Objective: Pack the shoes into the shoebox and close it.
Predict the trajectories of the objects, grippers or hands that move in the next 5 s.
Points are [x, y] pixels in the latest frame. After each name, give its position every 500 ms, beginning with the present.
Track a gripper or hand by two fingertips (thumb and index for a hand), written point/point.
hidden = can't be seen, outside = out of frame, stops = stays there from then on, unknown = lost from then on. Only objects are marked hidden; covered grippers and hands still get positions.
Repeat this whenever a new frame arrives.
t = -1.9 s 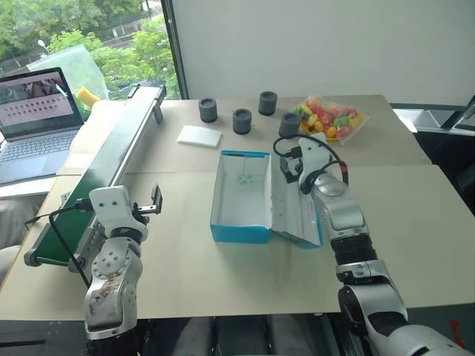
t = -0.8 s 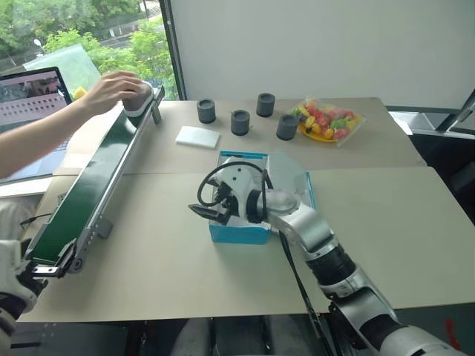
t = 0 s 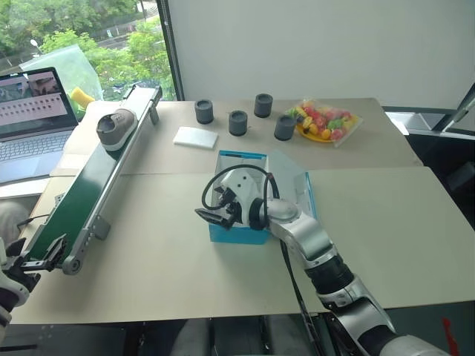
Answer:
grey sneaker with white sole: [117, 129] [101, 152] [83, 180] [62, 215] [52, 213] [157, 177] [206, 169] [209, 166] [206, 159] [238, 176] [249, 195]
left gripper: [24, 238]/[66, 234] [41, 228]/[77, 229] [31, 236]/[71, 234] [30, 230]/[70, 241] [28, 218]/[66, 228] [136, 182]/[169, 193] [185, 179]/[215, 189] [187, 178]/[222, 188] [179, 180]/[218, 191] [178, 200]/[206, 226] [178, 207]/[201, 238]
right gripper: [194, 211]/[215, 188] [200, 197]/[222, 179] [200, 196]/[222, 178] [204, 192]/[226, 175] [207, 185]/[230, 169] [201, 180]/[215, 174] [204, 165]/[215, 166] [207, 160]/[216, 162] [206, 154]/[214, 156] [235, 169]/[240, 167] [243, 187]/[248, 181]

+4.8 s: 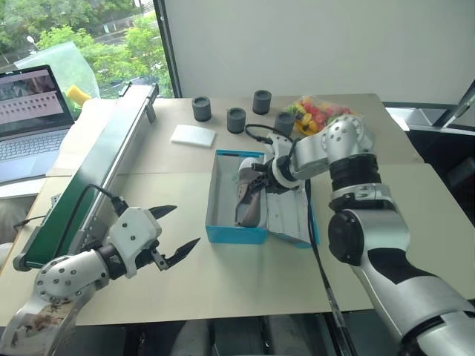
grey sneaker with white sole: [250, 193] [248, 198] [247, 202] stops
grey sneaker with white sole: hidden hidden hidden [16, 170] [32, 166] [31, 111] [123, 93] [122, 111] [109, 132] [93, 158] [76, 188]
left gripper: [177, 207]/[200, 238] [179, 207]/[203, 239] [168, 196]/[196, 224] [114, 192]/[153, 205] [54, 212]/[101, 212] [43, 215]/[91, 215] [50, 215]/[98, 217] [47, 220]/[95, 221] [39, 227]/[87, 228] [35, 229]/[83, 230] [33, 231]/[80, 233]
right gripper: [247, 188]/[251, 182] [238, 187]/[243, 179] [231, 164]/[239, 154] [216, 158]/[228, 142] [194, 203]/[210, 178] [186, 211]/[204, 186] stops
human hand: outside outside outside [14, 185]/[21, 195] [30, 166]/[40, 174] [36, 110]/[47, 121] [51, 82]/[64, 86] outside outside outside outside

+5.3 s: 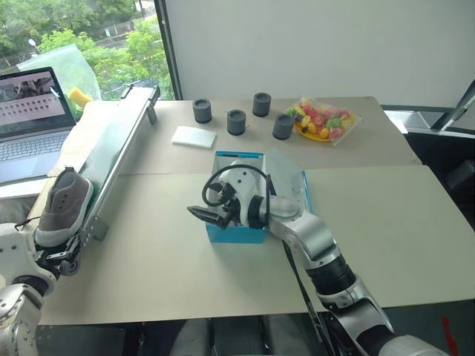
grey sneaker with white sole: [65, 208] [64, 209] [52, 209] [47, 217] [47, 232] [38, 240] [39, 239] [55, 233] [59, 232] [91, 176] [203, 168]
left gripper: [33, 232]/[79, 235] [36, 234]/[69, 237] [37, 235]/[68, 237] [65, 234]/[112, 236] [33, 236]/[73, 242] [0, 249]/[22, 258] [5, 242]/[24, 246] [29, 233]/[45, 239] [42, 236]/[47, 247] [68, 179]/[77, 188] [186, 176]/[194, 179]
right gripper: [187, 208]/[206, 185] [189, 205]/[207, 183] [188, 205]/[207, 183] [186, 205]/[206, 182] [186, 206]/[205, 183] [181, 210]/[200, 187] [176, 204]/[197, 183] [189, 196]/[212, 178] [192, 191]/[216, 174] [186, 177]/[212, 164] [221, 174]/[229, 169]
human hand: outside outside outside outside outside outside [33, 165]/[43, 173] [46, 165]/[56, 173] [53, 168]/[59, 175] [30, 167]/[44, 177] [25, 170]/[40, 174]

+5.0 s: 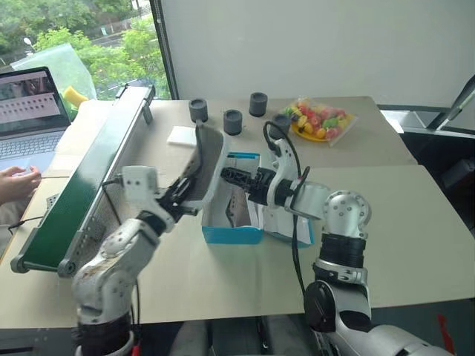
grey sneaker with white sole: [203, 168] [212, 160] [177, 166] [210, 159] [212, 159] [215, 159] [219, 162] [222, 172] [218, 194] [222, 199] [221, 199]
left gripper: [186, 176]/[194, 179] [191, 169]/[200, 172] [157, 173]/[167, 177] [189, 166]/[200, 169] [189, 166]/[202, 170] [189, 166]/[205, 171] [173, 182]/[195, 194] [154, 205]/[172, 224] [169, 207]/[184, 228] [174, 205]/[189, 229] [175, 205]/[190, 228]
right gripper: [221, 174]/[229, 169] [215, 170]/[225, 167] [209, 174]/[220, 172] [206, 174]/[217, 171] [209, 172]/[219, 170] [212, 170]/[222, 169] [220, 170]/[227, 168] [225, 176]/[231, 171] [221, 198]/[225, 189] [226, 203]/[229, 194] [223, 200]/[228, 188]

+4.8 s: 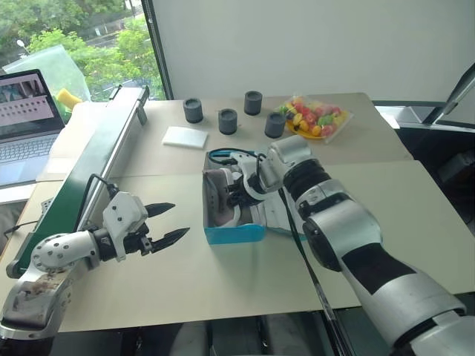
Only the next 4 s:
grey sneaker with white sole: [246, 202] [246, 202] [246, 202] [246, 202] [251, 200] [256, 187] [259, 172] hidden hidden
grey sneaker with white sole: [222, 200] [221, 199] [222, 199] [223, 199] [229, 197] [235, 189] [240, 180] hidden hidden
blue shoebox with hinged lid: [252, 197] [252, 197] [254, 196] [253, 196] [259, 194] [258, 177] [252, 163] [250, 173] [249, 174]
left gripper: [175, 205]/[190, 228] [176, 205]/[191, 228] [176, 203]/[191, 226] [179, 200]/[193, 223] [181, 196]/[194, 220] [180, 194]/[193, 218] [178, 193]/[191, 217] [172, 194]/[187, 217] [167, 193]/[184, 215]
right gripper: [227, 205]/[229, 194] [219, 195]/[226, 181] [228, 169]/[237, 160] [263, 236]/[273, 228] [279, 252]/[284, 233] [298, 196]/[304, 186] [308, 125]/[318, 129] [249, 128]/[259, 128] [227, 151]/[236, 147]

